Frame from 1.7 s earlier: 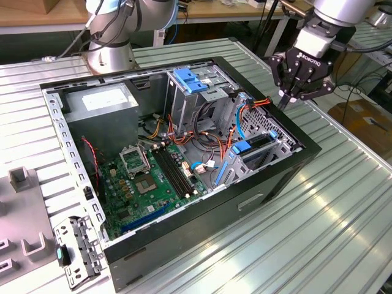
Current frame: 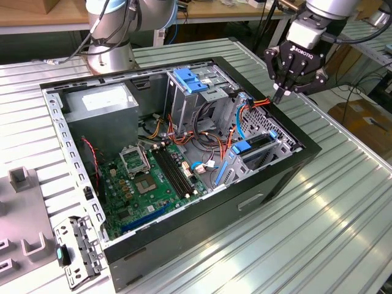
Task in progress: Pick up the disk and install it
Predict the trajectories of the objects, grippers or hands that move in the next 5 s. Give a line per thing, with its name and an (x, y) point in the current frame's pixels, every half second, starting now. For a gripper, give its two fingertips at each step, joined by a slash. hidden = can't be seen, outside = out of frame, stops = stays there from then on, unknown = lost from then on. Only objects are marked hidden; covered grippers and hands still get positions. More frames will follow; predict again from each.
gripper: (277, 101)/(277, 101) (277, 101)/(277, 101) (277, 101)/(277, 101) (266, 94)/(275, 98) (265, 96)/(274, 99) (265, 97)/(275, 100) (266, 96)/(276, 99) (266, 97)/(275, 99) (265, 99)/(274, 100) (268, 100)/(271, 100) (269, 98)/(272, 98)

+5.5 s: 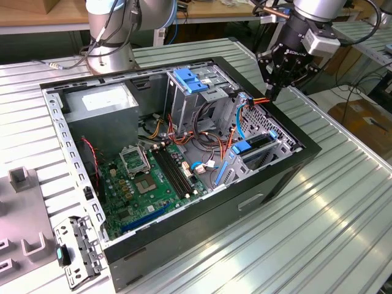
black SATA power connector with colored wires: (269, 99) (265, 102) (263, 103) (263, 104) (263, 104) (263, 104) (265, 105) (266, 107) (267, 108) stops
gripper: (269, 98)/(272, 98) (263, 101)/(266, 101) (263, 101)/(266, 102) (263, 102)/(266, 102) (263, 102)/(266, 103) (263, 102)/(266, 103) (263, 102)/(266, 103) (265, 104)/(268, 105) (267, 106)/(270, 107) stops

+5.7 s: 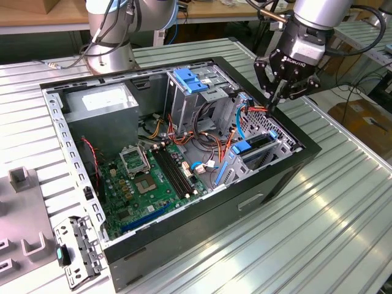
black SATA power connector with colored wires: (268, 111) (268, 111) (266, 111) (265, 112) (263, 113) (261, 113) (260, 113) (260, 114) (260, 115) (261, 118) (261, 121)
gripper: (268, 107)/(271, 108) (268, 107)/(271, 109) (268, 108)/(271, 109) (266, 108)/(269, 110) (264, 110)/(266, 111) (262, 110)/(265, 112) (262, 111)/(265, 113) (262, 111)/(265, 113) (262, 112)/(265, 114) (265, 116)/(267, 118) (265, 118)/(268, 120)

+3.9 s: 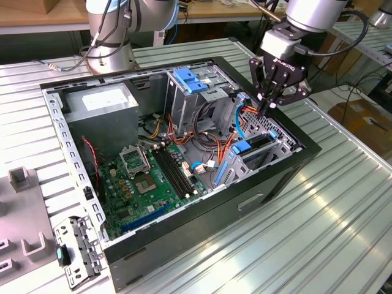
black SATA power connector with colored wires: (260, 114) (261, 117) (261, 120) (261, 123) (258, 124) (258, 126) (258, 129) stops
gripper: (262, 111)/(265, 113) (265, 115)/(267, 117) (266, 118)/(268, 120) (265, 120)/(267, 122) (263, 121)/(265, 124) (264, 126)/(266, 129) (263, 127)/(265, 129) (263, 127)/(265, 129) (263, 127)/(265, 130) (263, 129)/(266, 131) (264, 131)/(267, 133)

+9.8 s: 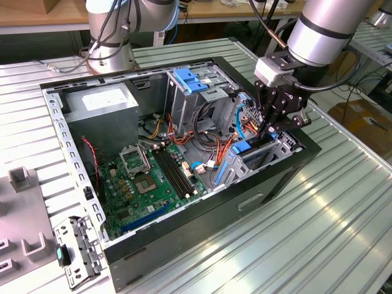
gripper: (262, 133)/(264, 136) (263, 128)/(268, 133) (269, 119)/(273, 124) (270, 120)/(272, 122) (271, 121)/(271, 121) (271, 121)/(271, 121) (271, 121)/(271, 121) (270, 121)/(270, 121) (263, 124)/(263, 124) stops

